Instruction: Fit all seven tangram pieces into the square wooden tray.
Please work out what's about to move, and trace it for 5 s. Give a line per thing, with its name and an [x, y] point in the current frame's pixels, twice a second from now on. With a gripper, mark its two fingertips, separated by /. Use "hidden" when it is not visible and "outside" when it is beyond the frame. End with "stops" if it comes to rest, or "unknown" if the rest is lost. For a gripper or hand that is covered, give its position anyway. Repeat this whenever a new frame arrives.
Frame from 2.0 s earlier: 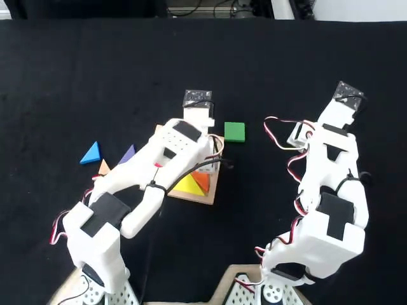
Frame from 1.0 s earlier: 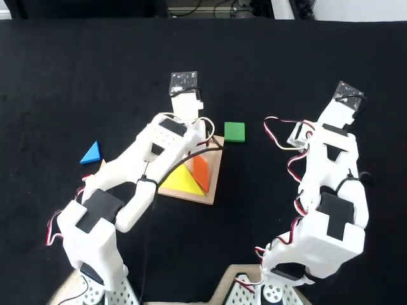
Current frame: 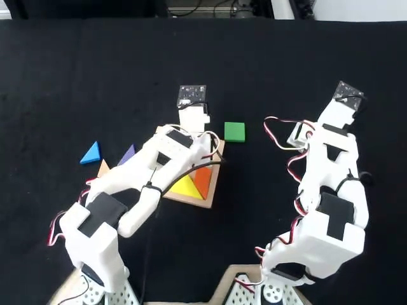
square wooden tray: [184, 167] [185, 169] [186, 170] [187, 172] [188, 172] [188, 172] [187, 172] [176, 170] [171, 170] stops
large red triangle: hidden hidden hidden [170, 163] [170, 163] [170, 163] [170, 163] [157, 167] [150, 170] stops
large yellow triangle: [179, 184] [179, 185] [179, 186] [178, 187] [178, 187] [178, 187] [178, 187] [173, 186] stops
orange parallelogram: [202, 179] [203, 182] [204, 184] [205, 187] [205, 187] [205, 187] [205, 187] [198, 177] [193, 175] stops
left gripper: [189, 162]/[196, 162] [191, 164]/[198, 164] [189, 157]/[201, 156] [183, 136]/[204, 135] [130, 141]/[156, 135] [121, 140]/[146, 131] [108, 140]/[124, 133] [78, 137]/[88, 131] [69, 137]/[78, 131] stops
right gripper: [308, 146]/[315, 149] [308, 146]/[315, 149] [308, 146]/[315, 149] [308, 146]/[315, 149] [285, 147]/[294, 148] [251, 151]/[259, 150] [234, 158]/[242, 155] [214, 149]/[221, 146] [214, 132]/[222, 129] [228, 137]/[236, 134] [244, 147]/[252, 146]

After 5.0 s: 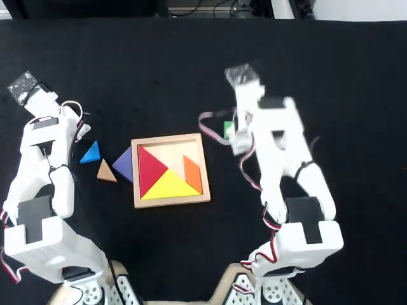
left gripper: [69, 137]/[78, 132] [69, 137]/[78, 132] [69, 137]/[78, 132] [69, 137]/[78, 132] [69, 137]/[78, 132] [74, 141]/[85, 135] [89, 151]/[104, 143] [110, 158]/[127, 150] [116, 162]/[134, 155] [111, 165]/[130, 154] [113, 165]/[135, 152]
right gripper: [244, 147]/[252, 146] [256, 151]/[265, 150] stops

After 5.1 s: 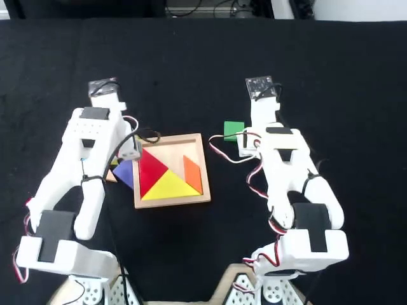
purple triangle: [126, 170] [126, 170] [116, 169] [115, 169] [115, 168] [115, 167] [115, 167] [115, 167] [114, 164] [119, 154] [144, 145]
left gripper: [114, 165]/[136, 151] [107, 166]/[135, 163] [99, 165]/[127, 166] [99, 165]/[126, 167] [99, 164]/[127, 164] [99, 164]/[128, 163] [99, 167]/[128, 164] [100, 168]/[128, 162] [99, 165]/[125, 159] [104, 152]/[128, 153] [132, 135]/[149, 152]
right gripper: [257, 152]/[265, 151] [257, 151]/[265, 149] [257, 151]/[265, 149] [257, 151]/[265, 149] [257, 151]/[265, 149] [257, 151]/[265, 149] [257, 151]/[265, 149] [257, 151]/[265, 149] [257, 151]/[265, 149] [268, 150]/[276, 150] [296, 149]/[304, 151]

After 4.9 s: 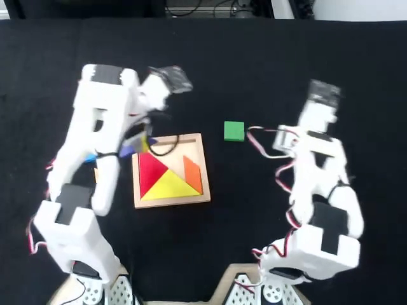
large yellow triangle: [170, 187] [170, 187] [170, 187] [170, 187] [170, 187] [170, 187] [170, 187] [170, 188] [168, 193] stops
orange parallelogram: [193, 175] [193, 175] [193, 175] [193, 175] [193, 175] [193, 175] [193, 175] [192, 176] [190, 182] stops
purple triangle: [137, 144] [164, 145] [187, 146] [188, 147] [190, 148] [192, 150] [192, 150] [192, 152] [190, 156] [189, 157] [184, 156]
left gripper: [124, 135]/[142, 152] [153, 135]/[166, 153] [176, 134]/[185, 154] [166, 132]/[173, 153] [158, 130]/[166, 150] [152, 128]/[162, 143] [181, 131]/[194, 139] [198, 141]/[211, 147] [197, 140]/[209, 146] [192, 144]/[204, 151] [181, 139]/[193, 146]
right gripper: [293, 149]/[301, 151] [303, 149]/[311, 152] [312, 149]/[319, 153] stops

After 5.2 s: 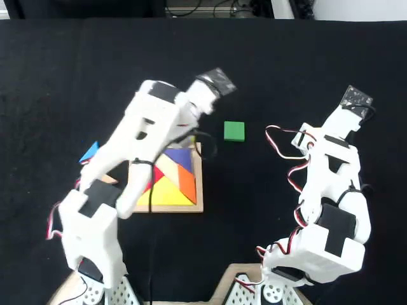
orange parallelogram: [187, 184] [187, 184] [192, 188] [193, 190] [194, 190] [194, 190] [194, 190] [194, 190] [194, 190] [194, 189] [194, 185]
purple triangle: [182, 156] [182, 156] [192, 160] [194, 161] hidden hidden [195, 161] [195, 161] [195, 161] [194, 160] [193, 157]
left gripper: [176, 137]/[188, 144] [157, 150]/[166, 157] [165, 159]/[175, 166] [165, 162]/[175, 169] [172, 175]/[182, 182] [168, 180]/[178, 187] [129, 171]/[142, 176] [83, 177]/[96, 175] [71, 185]/[83, 179] [66, 186]/[78, 179] [67, 187]/[78, 179]
right gripper: [311, 149]/[319, 153] [311, 149]/[319, 153] [311, 149]/[319, 153] [311, 149]/[319, 153] [311, 149]/[319, 153] [311, 149]/[319, 153] [304, 149]/[312, 152] [271, 147]/[279, 147] [236, 149]/[244, 146] [215, 149]/[223, 146] [207, 141]/[215, 137]

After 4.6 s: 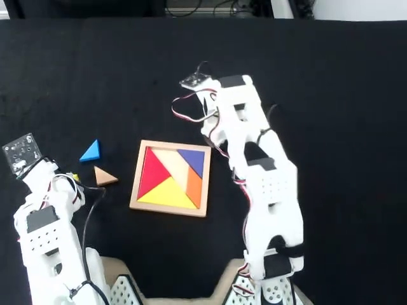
large red triangle: [152, 174] [151, 171] [151, 171] [148, 173] [146, 174] stops
orange parallelogram: [194, 187] [193, 184] [193, 184] [191, 183] [189, 182] stops
purple triangle: [194, 159] [193, 157] [193, 156] [189, 156] [186, 155] stops
green square: hidden hidden hidden hidden hidden [233, 125] [233, 129] [234, 136] hidden [234, 137] [234, 137]
left gripper: [66, 186]/[78, 179] [67, 187]/[78, 179] [67, 187]/[78, 179] [67, 187]/[78, 179] [68, 187]/[79, 179] [69, 187]/[81, 180] [70, 187]/[81, 180] [70, 187]/[81, 180] [76, 185]/[87, 179] [87, 182]/[100, 182] [94, 177]/[108, 166]
right gripper: [215, 147]/[223, 144] [205, 139]/[213, 136] [223, 144]/[230, 141] [208, 155]/[216, 151] [216, 142]/[223, 139] [231, 124]/[238, 121] [243, 108]/[251, 106] [255, 93]/[263, 92] [242, 136]/[250, 134] [252, 153]/[260, 151] [256, 158]/[264, 157]

